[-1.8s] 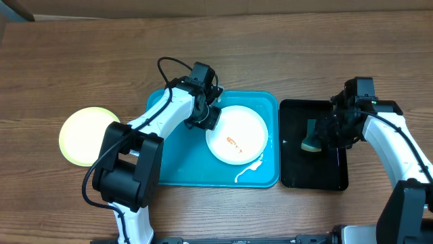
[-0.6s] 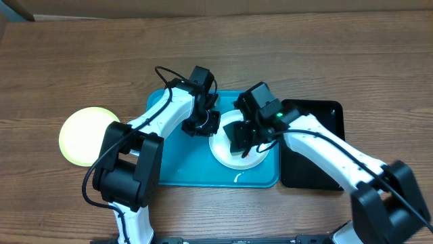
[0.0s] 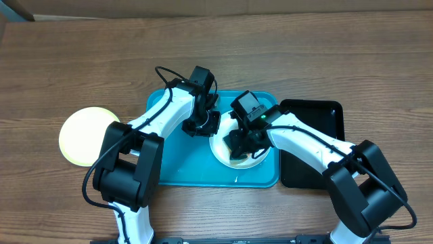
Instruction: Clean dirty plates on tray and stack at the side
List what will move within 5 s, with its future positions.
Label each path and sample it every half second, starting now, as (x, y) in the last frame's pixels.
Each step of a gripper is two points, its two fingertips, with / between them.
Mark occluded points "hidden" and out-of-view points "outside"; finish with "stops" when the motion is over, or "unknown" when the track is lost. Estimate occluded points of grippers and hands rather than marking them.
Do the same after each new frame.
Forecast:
white plate: (239, 139) (237, 136) (232, 133) (224, 131) (217, 126) (207, 114) (198, 102) (192, 95) (191, 96) (191, 96) (186, 100)
green and yellow sponge: (237, 145) (245, 135) (265, 128) (294, 123) (316, 121) (312, 128) (308, 136) (300, 137) (292, 125) (297, 134) (301, 139)
robot's left gripper: (211, 135)/(211, 135) (208, 137)/(208, 137) (206, 137)/(206, 137) (204, 137)/(204, 137) (183, 114)/(183, 114) (160, 101)/(160, 101) (167, 92)/(167, 92) (173, 89)/(173, 89) (173, 90)/(173, 90) (173, 90)/(173, 90) (175, 92)/(175, 92)
robot's right gripper: (241, 150)/(241, 150) (250, 144)/(250, 144) (252, 126)/(252, 126) (282, 103)/(282, 103) (321, 128)/(321, 128) (313, 143)/(313, 143) (311, 143)/(311, 143) (304, 144)/(305, 145) (293, 124)/(293, 124) (299, 145)/(299, 145) (303, 146)/(303, 146)

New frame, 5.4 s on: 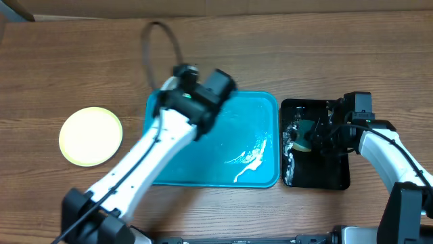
white plate: (179, 106) (138, 113) (92, 112) (89, 131) (91, 136) stops
green and yellow sponge: (304, 136) (309, 140) stops
robot's left gripper: (156, 103)/(156, 103) (104, 124)/(104, 124) (65, 133)/(66, 133) (65, 151)/(65, 151) (60, 158)/(72, 144) (85, 135)/(104, 120) (138, 122)/(170, 118) (141, 152)/(174, 147) (129, 144)/(166, 146) (125, 153)/(164, 157) (125, 153)/(164, 157)
robot's right gripper: (307, 139)/(307, 139) (312, 143)/(312, 143) (312, 144)/(312, 144) (312, 144)/(312, 144) (312, 145)/(312, 145) (309, 142)/(317, 145) (296, 125)/(310, 126) (279, 132)/(311, 131) (294, 139)/(330, 135) (303, 148)/(340, 143) (303, 148)/(340, 143)

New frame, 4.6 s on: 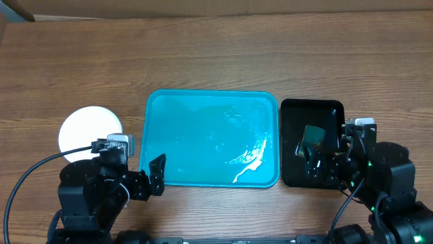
robot's left gripper: (125, 153)/(164, 157) (125, 153)/(164, 157) (125, 154)/(164, 157) (125, 154)/(164, 157) (125, 154)/(164, 157) (125, 154)/(164, 157) (125, 154)/(164, 157) (125, 149)/(163, 153) (128, 138)/(166, 145) (134, 141)/(169, 147) (134, 141)/(170, 147)
robot's right gripper: (303, 148)/(340, 143) (304, 147)/(341, 142) (329, 131)/(371, 128) (330, 131)/(371, 128) (322, 138)/(358, 138) stops

